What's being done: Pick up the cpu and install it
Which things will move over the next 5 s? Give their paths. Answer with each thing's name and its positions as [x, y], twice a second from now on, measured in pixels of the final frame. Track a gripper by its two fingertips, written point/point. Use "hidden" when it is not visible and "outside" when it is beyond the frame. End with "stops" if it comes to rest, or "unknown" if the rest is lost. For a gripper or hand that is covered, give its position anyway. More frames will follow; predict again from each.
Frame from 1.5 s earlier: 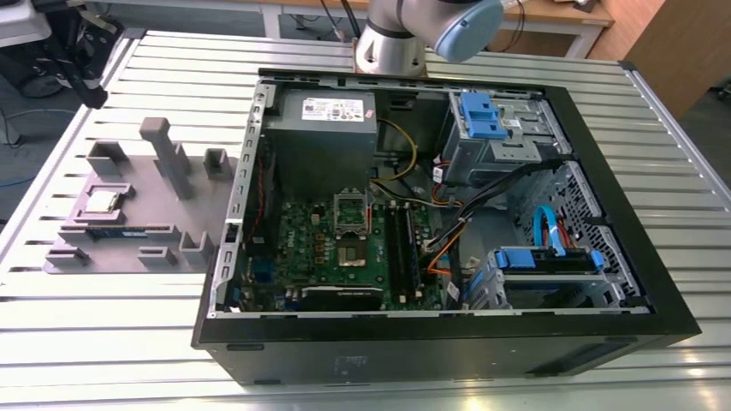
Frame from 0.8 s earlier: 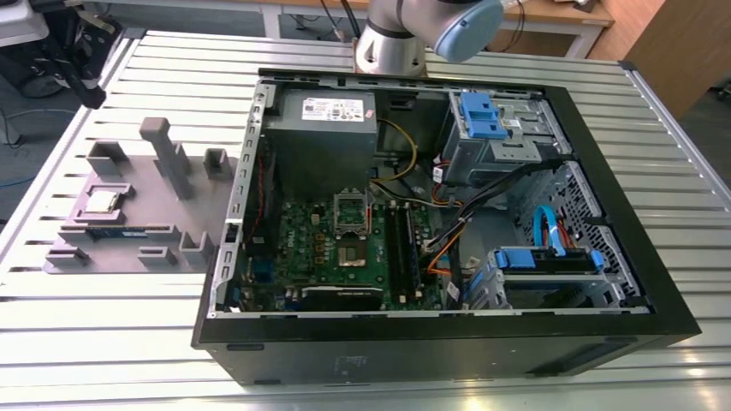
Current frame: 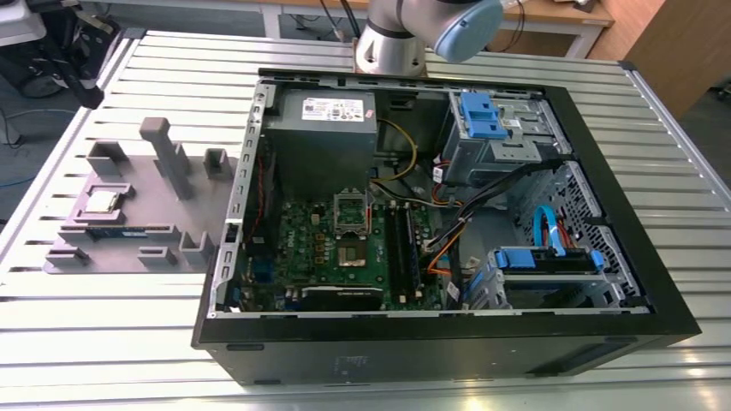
gripper: [105, 124]/[105, 124] [104, 124]/[104, 124] [104, 124]/[103, 124] [103, 124]/[102, 124] [100, 126]/[99, 126] [95, 128]/[95, 128] [94, 133]/[94, 133] [92, 137]/[91, 137] [90, 142]/[89, 142] [86, 151]/[86, 151] [85, 157]/[85, 157]

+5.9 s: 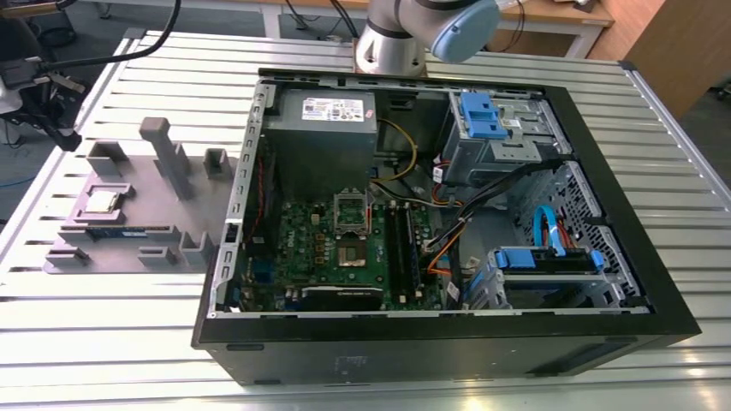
gripper: [86, 166]/[85, 166] [86, 166]/[86, 166] [86, 167]/[85, 167] [86, 173]/[85, 173] [88, 180]/[87, 180] [90, 186]/[90, 186] [94, 190]/[93, 190] [95, 193]/[94, 193] [96, 196]/[96, 196] stops

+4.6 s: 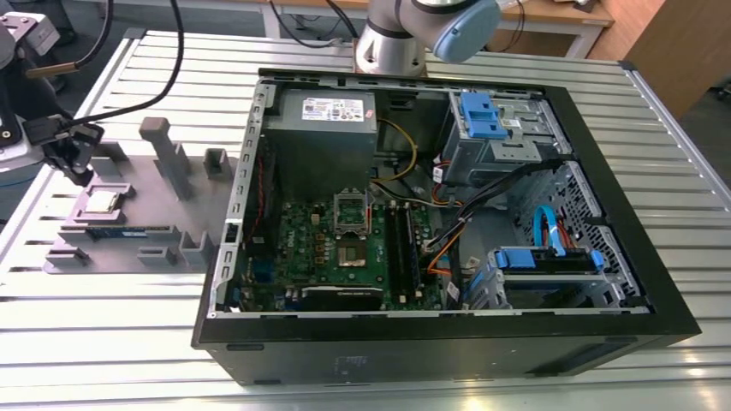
gripper: [98, 199]/[97, 199] [98, 200]/[98, 200] [98, 201]/[98, 201] [98, 201]/[98, 201] [103, 201]/[93, 201] [109, 201]/[87, 200] [115, 200]/[79, 199] [116, 201]/[80, 200] [119, 204]/[83, 203] [121, 208]/[86, 207] [124, 212]/[89, 211]

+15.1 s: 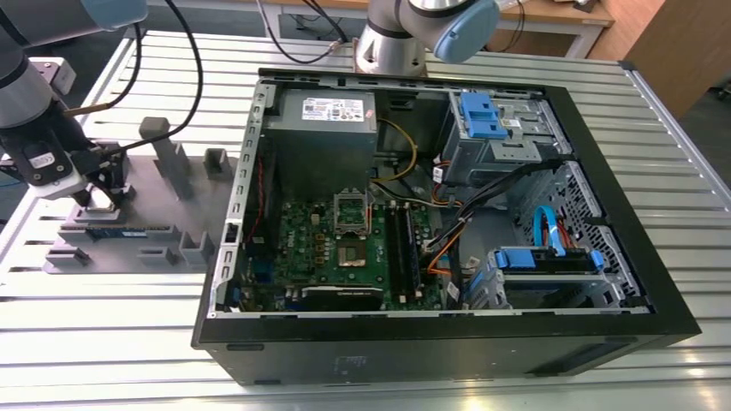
silver square CPU: [102, 200] [101, 199] [99, 196] [96, 192] [94, 189] [93, 189] [92, 188] [92, 188] [91, 187] [88, 183] [85, 179]
gripper: [128, 217]/[101, 219] [128, 217]/[101, 219] [127, 215]/[100, 217] [124, 212]/[97, 213] [122, 208]/[94, 210] [121, 208]/[94, 210] [121, 208]/[93, 210] [121, 208]/[93, 210] [120, 206]/[92, 208] [118, 203]/[89, 205] [115, 200]/[86, 201]

